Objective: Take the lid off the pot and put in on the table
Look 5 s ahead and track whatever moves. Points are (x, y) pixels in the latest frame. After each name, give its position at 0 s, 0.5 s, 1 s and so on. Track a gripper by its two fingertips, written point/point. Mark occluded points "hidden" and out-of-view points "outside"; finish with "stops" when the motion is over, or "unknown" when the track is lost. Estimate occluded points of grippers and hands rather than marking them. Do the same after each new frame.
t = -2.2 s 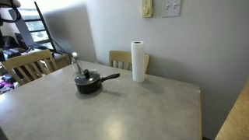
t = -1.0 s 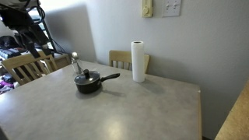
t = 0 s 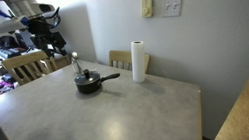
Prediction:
gripper: (65, 54)/(52, 56) (77, 54)/(60, 58) (84, 60)/(68, 64) (85, 63)/(70, 67) (88, 68)/(74, 72) (92, 67)/(79, 71) (93, 71)/(81, 75) (94, 72)/(85, 76) (93, 72)/(87, 74) (90, 74)/(85, 76) (90, 74)/(84, 75)

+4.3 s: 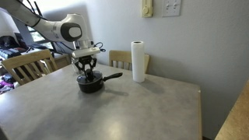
glass lid with black knob: (89, 77) (89, 77) (88, 78) (88, 78) (88, 78) (88, 78) (88, 78) (88, 78) (87, 75) (89, 72) (96, 75)
gripper: (92, 73)/(86, 75) (90, 74)/(84, 76) (89, 70)/(83, 72) (88, 68)/(82, 70) (91, 72)/(78, 75) (91, 75)/(81, 78) (91, 75)/(85, 77) (91, 75)/(85, 77) (90, 72)/(84, 73) (91, 68)/(85, 70) (98, 71)/(92, 72)

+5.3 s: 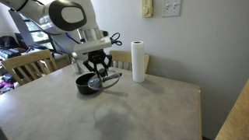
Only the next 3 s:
glass lid with black knob: (104, 80) (109, 92) (115, 103) (119, 113) stops
gripper: (107, 75)/(100, 77) (121, 88)/(113, 91) (124, 101)/(116, 103) (123, 108)/(115, 111) (123, 108)/(116, 110) (126, 105)/(113, 110) (128, 96)/(110, 100)

